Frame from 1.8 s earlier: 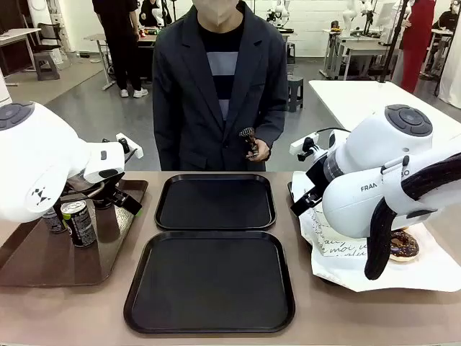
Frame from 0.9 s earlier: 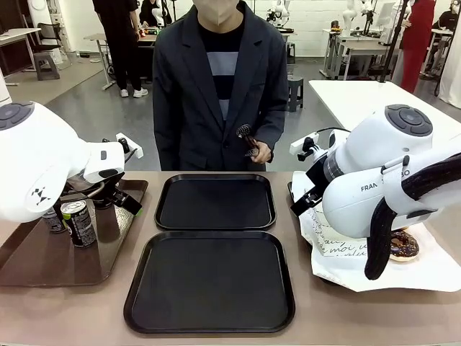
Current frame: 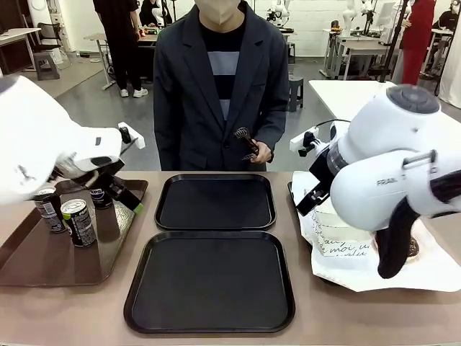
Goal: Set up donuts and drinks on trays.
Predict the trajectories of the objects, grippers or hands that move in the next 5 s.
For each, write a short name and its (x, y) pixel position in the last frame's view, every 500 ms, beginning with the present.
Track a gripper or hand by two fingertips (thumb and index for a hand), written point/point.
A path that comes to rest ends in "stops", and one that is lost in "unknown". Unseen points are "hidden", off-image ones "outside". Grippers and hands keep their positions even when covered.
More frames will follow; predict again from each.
chocolate sprinkle donut: hidden (370, 195) (370, 195) (370, 195) (370, 195) (370, 195) (370, 195) (370, 195) (371, 184) (364, 160) (344, 144)
metal tongs: (249, 145) (249, 145) (249, 146) (250, 147) (251, 147) (258, 147) (335, 145) (383, 156) (402, 160) (383, 150) (353, 145)
hand on the left: outside outside outside outside outside outside outside outside outside (242, 155)/(240, 162) (281, 170)/(283, 180)
hand on the right: (255, 143)/(251, 158) (254, 143)/(252, 158) (254, 143)/(252, 159) (255, 144)/(253, 159) (256, 144)/(254, 160) (263, 144)/(261, 159) (343, 134)/(350, 145) (387, 146)/(396, 159) (401, 151)/(411, 165) (382, 144)/(391, 155) (351, 147)/(357, 155)
robot's left gripper: (138, 209)/(117, 192) (75, 215)/(58, 196) (74, 213)/(56, 197) (13, 161)/(13, 180) outside outside outside outside outside outside outside
robot's right gripper: (326, 194)/(302, 212) (359, 199)/(332, 224) (362, 199)/(333, 221) (446, 166)/(422, 149) outside outside outside outside stops

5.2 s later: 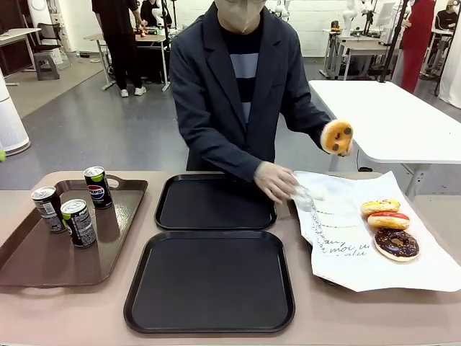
black Pepsi can: (79, 223) (79, 223) (79, 223) (79, 223) (79, 223) (79, 223) (79, 224) (78, 224) (77, 224) (70, 221) (51, 207)
chocolate sprinkle donut: (336, 137) (269, 145) (218, 162) (234, 218) (249, 274) (249, 285) stops
white paper box with script: (319, 197) (261, 180) (217, 177) (233, 231) (249, 285) (250, 293) stops
metal tongs: (341, 143) (292, 144) (254, 144) (264, 139) (273, 134) (269, 134) (261, 134) (254, 131) (255, 131) (298, 143) (385, 160)
hand on the left: (296, 177)/(300, 187) (242, 162)/(244, 173) (202, 161)/(202, 173) (215, 212)/(214, 230) (228, 262)/(225, 287) (206, 194)/(205, 203) (190, 146)/(192, 152) outside outside outside outside
hand on the right: (339, 148)/(344, 155) (295, 142)/(298, 152) (261, 137)/(262, 149) (263, 135)/(267, 149) (265, 133)/(272, 149) (263, 134)/(267, 150) (256, 135)/(258, 152) (250, 133)/(251, 150) (252, 133)/(252, 149) (299, 140)/(305, 155) (386, 147)/(402, 159)
robot's left gripper: outside (51, 177)/(7, 180) (63, 176)/(21, 179) (64, 181)/(21, 184) (87, 210)/(47, 208) (95, 202)/(57, 201) (94, 209)/(57, 209) (92, 218)/(57, 218) (87, 219)/(69, 219) (86, 217)/(63, 217) (63, 197)/(34, 199)

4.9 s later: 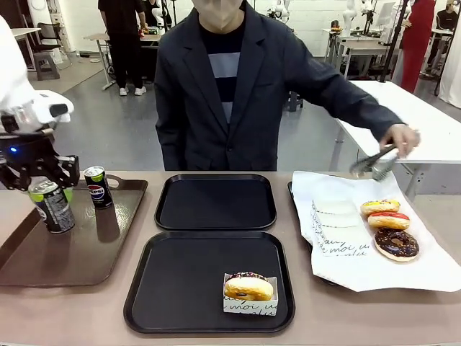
black Pepsi can: (52, 207) (49, 209) (61, 217) (127, 247) (156, 256) (168, 258) stops
yellow iced donut: (380, 208) (380, 205) (382, 199) (373, 160) (355, 143) (324, 131) (255, 129) (215, 143) (212, 150) (236, 186) (245, 202)
white paper box with script: (335, 213) (335, 213) (335, 213) (335, 213) (327, 201) (287, 177) (215, 164) (214, 159) (213, 160) (238, 195) (247, 209)
metal tongs: (382, 159) (399, 168) (415, 170) (383, 156) (359, 149) (333, 142) (280, 139) (249, 142) (257, 132) (278, 133) (284, 133)
hand on the left: outside outside (195, 157)/(191, 163) (266, 174)/(267, 183) (292, 181)/(294, 192) (270, 169)/(270, 181) (202, 149)/(200, 158) (201, 149)/(201, 157) (197, 149)/(199, 159) (220, 183)/(223, 195) (228, 196)/(228, 209)
hand on the right: (382, 146)/(400, 156) (402, 154)/(413, 169) (419, 155)/(425, 174) (384, 150)/(388, 162) (358, 148)/(359, 158) (333, 143)/(333, 153) (286, 137)/(285, 148) (256, 138)/(256, 147) (266, 133)/(267, 145) (276, 135)/(280, 149) (280, 136)/(285, 150)
robot's left gripper: (68, 200)/(40, 201) (57, 198)/(27, 200) (78, 209)/(49, 209) (147, 246)/(122, 241) (182, 255)/(160, 248) (186, 255)/(159, 246) (187, 249)/(150, 236) (136, 239)/(96, 223) (107, 231)/(66, 218) (111, 235)/(69, 220) (86, 188)/(45, 188)

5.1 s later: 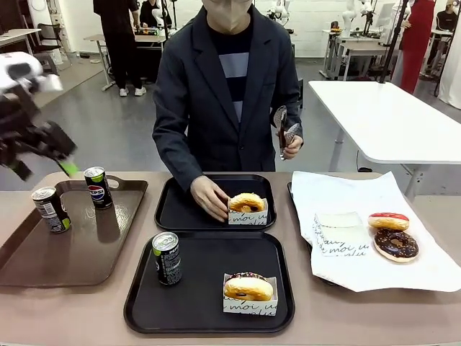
red iced donut: (389, 221) (389, 221) (389, 221) (389, 221) (389, 221) (389, 221) (387, 220) (381, 215) (358, 192) (345, 163) (328, 145)
white paper box with script: (339, 226) (339, 226) (339, 226) (339, 226) (339, 226) (339, 226) (339, 226) (339, 226) (339, 226) (339, 226) (308, 205)
metal tongs: (285, 133) (270, 134) (252, 132) (250, 132) (286, 142) (358, 164) (391, 186) (411, 199) (378, 175) (354, 161) (337, 151)
hand on the left: (229, 198)/(228, 211) (180, 169)/(175, 174) outside outside outside outside outside outside outside (252, 154)/(252, 160) (245, 152)/(245, 159)
hand on the right: (281, 136)/(285, 150) (267, 137)/(272, 150) (249, 136)/(254, 149) (248, 135)/(253, 149) (282, 140)/(292, 154) (360, 153)/(377, 166) (396, 170)/(410, 187) (417, 179)/(429, 198) (379, 161)/(393, 174) (352, 157)/(358, 166) (333, 152)/(338, 160)
robot's left gripper: (68, 171)/(26, 175) (37, 145)/outside (37, 145)/outside (42, 157)/(2, 159) (53, 173)/(16, 174) (58, 187)/(22, 189) (68, 195)/(33, 196) (69, 200)/(35, 202) (61, 208)/(47, 208) (55, 206)/(53, 206) (58, 200)/(35, 201)

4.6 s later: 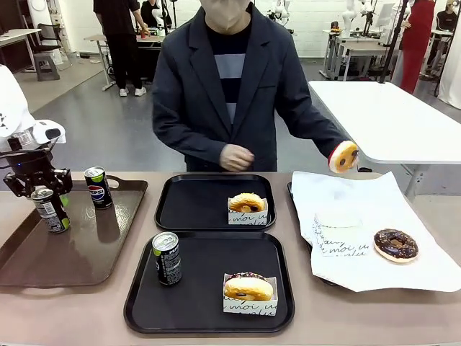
black Pepsi can: (50, 210) (41, 206) (31, 202) (46, 193) (96, 181) (119, 189) (54, 215) (20, 230) (21, 232) (52, 215) (114, 182)
red iced donut: (343, 156) (324, 142) (306, 127) (264, 122) (204, 133) (207, 153) (228, 177) (246, 247) stops
white paper box with script: (339, 226) (301, 199) (262, 173) (226, 158) (201, 159) (210, 163) (234, 191) (246, 254) stops
metal tongs: (350, 159) (334, 150) (318, 141) (285, 136) (239, 138) (243, 137) (265, 125) (277, 126) (266, 128) (252, 129) (251, 128)
hand on the left: (252, 154)/(252, 160) (243, 151)/(243, 159) (233, 148)/(234, 158) (215, 146)/(215, 157) (189, 146)/(189, 156) (193, 150)/(195, 160) (211, 179)/(215, 192) (224, 233)/(223, 252) (192, 196)/(188, 207) (169, 170)/(164, 174) outside
hand on the right: (347, 157)/(352, 166) (329, 150)/(335, 159) (312, 144)/(318, 152) (284, 138)/(288, 147) (249, 135)/(246, 144) (251, 134)/(249, 144) (272, 128)/(273, 137) (279, 130)/(285, 139) (267, 133)/(274, 141) (254, 134)/(261, 142) (252, 133)/(259, 140)
robot's left gripper: (58, 205)/(49, 206) (54, 198)/(30, 199) (39, 187)/(13, 187) (50, 190)/(24, 190) (117, 174)/(95, 173) (149, 181)/(130, 180) (66, 215)/(43, 211) (39, 225)/(16, 220) (38, 228)/(15, 222) (65, 213)/(44, 206) (133, 177)/(114, 169)

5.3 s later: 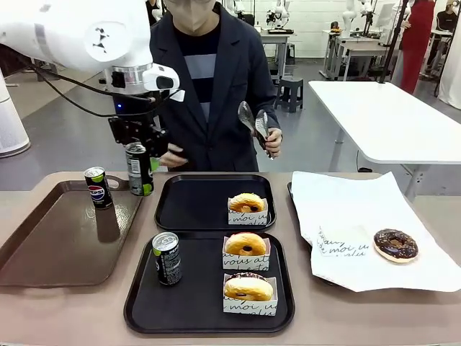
black Pepsi can: (140, 169) (104, 191) (26, 231) (35, 223) (35, 224) (35, 224) (52, 207) (83, 188) (109, 179) (134, 173) (109, 183)
chocolate sprinkle donut: (395, 245) (395, 245) (395, 245) (395, 245) (395, 245) (390, 242) (282, 148) (225, 129) (226, 146) (236, 165) (244, 182)
white paper box with script: (344, 241) (344, 241) (344, 241) (300, 171) (211, 138) (212, 140) (218, 144) (218, 145) (226, 158) (236, 175) (244, 188)
metal tongs: (259, 128) (287, 129) (306, 129) (341, 162) (372, 201) (373, 210) (299, 146) (258, 127) (267, 129) (285, 132) (292, 131)
hand on the left: (181, 149)/(187, 161) (274, 150)/(272, 158) (325, 226)/(333, 249) (279, 165)/(282, 177) (194, 130)/(200, 141) (196, 132)/(200, 143) (202, 134)/(206, 146) (203, 135)/(206, 145) (210, 149)/(213, 159) (220, 167)/(224, 177) (226, 180)/(228, 192)
hand on the right: (259, 133)/(266, 141) (285, 134)/(294, 143) (297, 132)/(308, 143) (326, 147)/(339, 162) (352, 180)/(369, 187) (355, 191)/(370, 200) (303, 139)/(307, 149) (267, 124)/(269, 135) (270, 125)/(269, 137) (281, 127)/(277, 141) (284, 127)/(278, 140)
robot's left gripper: (153, 169)/(136, 162) (122, 189)/(106, 182) (42, 230)/(29, 219) (51, 221)/(37, 211) (51, 222)/(37, 212) (51, 222)/(37, 212) (64, 209)/(51, 199) (96, 188)/(81, 178) (126, 172)/(112, 164) (158, 163)/(144, 156) (121, 183)/(109, 175)

